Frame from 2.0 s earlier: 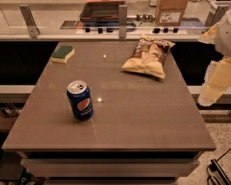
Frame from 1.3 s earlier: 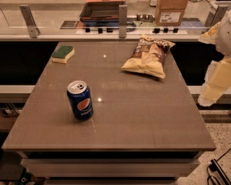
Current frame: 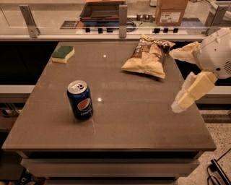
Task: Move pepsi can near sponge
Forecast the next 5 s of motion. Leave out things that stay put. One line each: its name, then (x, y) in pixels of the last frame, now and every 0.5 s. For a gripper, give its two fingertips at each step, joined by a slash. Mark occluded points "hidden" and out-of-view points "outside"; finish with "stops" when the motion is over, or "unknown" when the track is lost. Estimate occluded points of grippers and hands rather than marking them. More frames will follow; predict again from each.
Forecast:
robot gripper: (170, 53)/(175, 109) (155, 59)/(157, 114) (140, 63)/(141, 118) (130, 65)/(130, 119) (126, 65)/(126, 118) (123, 64)/(122, 116) (116, 65)/(112, 116) (108, 67)/(100, 119) (100, 69)/(88, 121) (94, 71)/(77, 121) (88, 73)/(71, 117)

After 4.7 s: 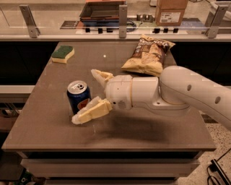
blue Pepsi can: (80, 100) (80, 100) (80, 101) (79, 101) (80, 95) (83, 85) (85, 76) (92, 58) (92, 46) (88, 41) (83, 42)
robot gripper: (92, 71)/(74, 121) (86, 74)/(69, 115) (81, 77)/(67, 110) (76, 80)/(66, 104) (77, 75)/(68, 95) (81, 66)/(70, 84) (84, 57)/(73, 72) (93, 39)/(80, 52) (93, 28)/(81, 40) (89, 24)/(78, 34) (83, 25)/(72, 36)

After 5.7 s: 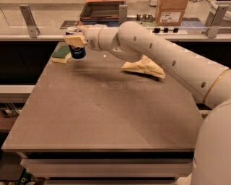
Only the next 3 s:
blue Pepsi can: (76, 43) (74, 46) (74, 49) (73, 50) (73, 50) stops
robot gripper: (76, 28)/(65, 37) (75, 31)/(63, 40) (75, 33)/(63, 43) (75, 35)/(63, 44) (74, 35)/(62, 44) (73, 35)/(61, 44) (77, 32)/(54, 52)

